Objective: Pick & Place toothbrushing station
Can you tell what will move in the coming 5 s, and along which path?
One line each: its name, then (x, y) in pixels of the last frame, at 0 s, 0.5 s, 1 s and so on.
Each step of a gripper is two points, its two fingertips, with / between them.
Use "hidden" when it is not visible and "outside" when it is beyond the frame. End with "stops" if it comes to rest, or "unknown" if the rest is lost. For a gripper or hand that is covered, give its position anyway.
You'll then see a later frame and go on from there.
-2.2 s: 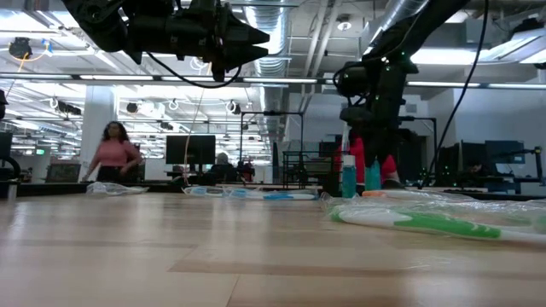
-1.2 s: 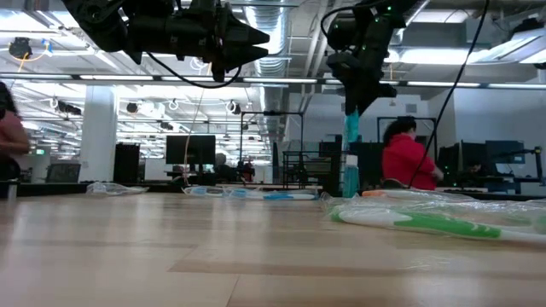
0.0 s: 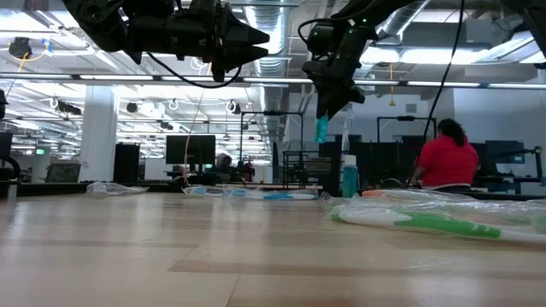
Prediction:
small teal mouthwash bottle: (322, 125) (321, 128) (318, 137) (315, 153) (313, 157) stops
robot's right gripper: (319, 119)/(323, 121) (317, 122)/(321, 124) (315, 128)/(319, 130) (311, 147)/(315, 149) stops

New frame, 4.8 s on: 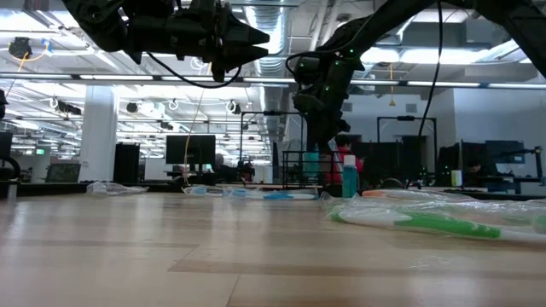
small teal mouthwash bottle: (311, 158) (311, 162) (313, 173) stops
robot's right gripper: (308, 151)/(313, 153) (309, 151)/(315, 154) (313, 153)/(314, 153) (312, 152)/(314, 153) (315, 152)/(317, 153) (318, 128)/(320, 130) (323, 116)/(324, 117) (340, 104)/(340, 106) (362, 136)/(364, 138) (364, 144)/(367, 147) (352, 147)/(362, 154)

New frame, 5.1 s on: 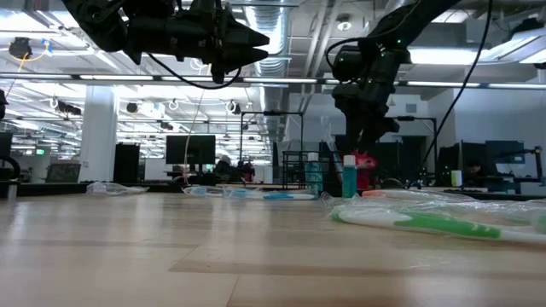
small teal mouthwash bottle: (350, 177) (350, 177) (350, 177) (350, 177) (349, 177) (350, 173) (340, 148) (333, 115) (332, 105) (328, 109) (319, 117)
robot's right gripper: (348, 147)/(359, 154) (345, 152)/(356, 157) (346, 172)/(357, 176) (342, 172)/(352, 176) (344, 173)/(350, 175) (350, 173)/(355, 175) (337, 140)/(342, 143) (334, 105)/(336, 107) (334, 96)/(333, 97) (329, 98)/(326, 98) (315, 112)/(312, 113)

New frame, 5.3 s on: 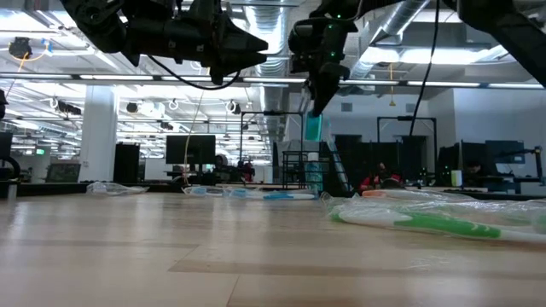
small teal mouthwash bottle: (314, 122) (314, 124) (314, 126) (316, 130) (317, 136) (317, 137) (322, 138) (322, 144) stops
robot's right gripper: (315, 117)/(313, 117) (314, 118)/(312, 119) (315, 121)/(313, 122) (314, 124)/(312, 125) (317, 131)/(315, 132) (317, 130)/(315, 131) (322, 131)/(320, 133) (323, 137)/(321, 138) stops

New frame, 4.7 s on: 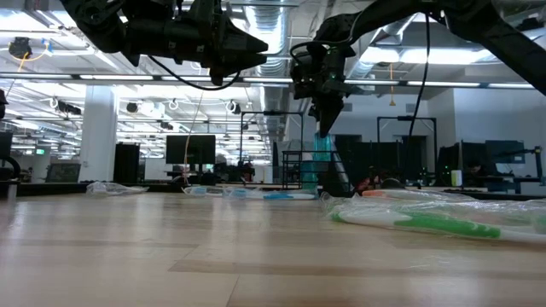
small teal mouthwash bottle: (322, 145) (322, 151) (323, 172) stops
robot's right gripper: (322, 137)/(320, 139) (322, 137)/(320, 140) (323, 137)/(320, 140) (321, 135)/(319, 137) (320, 114)/(319, 118) (326, 97)/(326, 102) (324, 78)/(324, 84) (388, 102)/(387, 108) (414, 146)/(411, 150) (420, 165)/(419, 165) (414, 170)/(413, 170)

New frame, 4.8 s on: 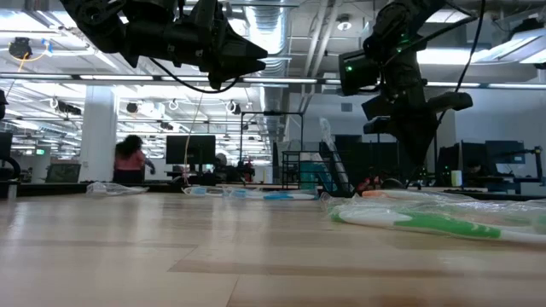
plastic-wrapped white and blue toothbrush: (432, 195) (432, 195) (432, 195) (432, 195) (433, 195) (408, 185) (373, 155) (354, 114) (344, 96) stops
robot's right gripper: (418, 167)/(418, 167) (414, 179)/(414, 179) (418, 183)/(406, 184) (424, 194)/(405, 193) (421, 204)/(412, 203) (395, 193)/(395, 193) (348, 133)/(348, 133) (336, 84)/(336, 84) (332, 73)/(332, 73) (333, 69)/(333, 69) (334, 66)/(334, 66)

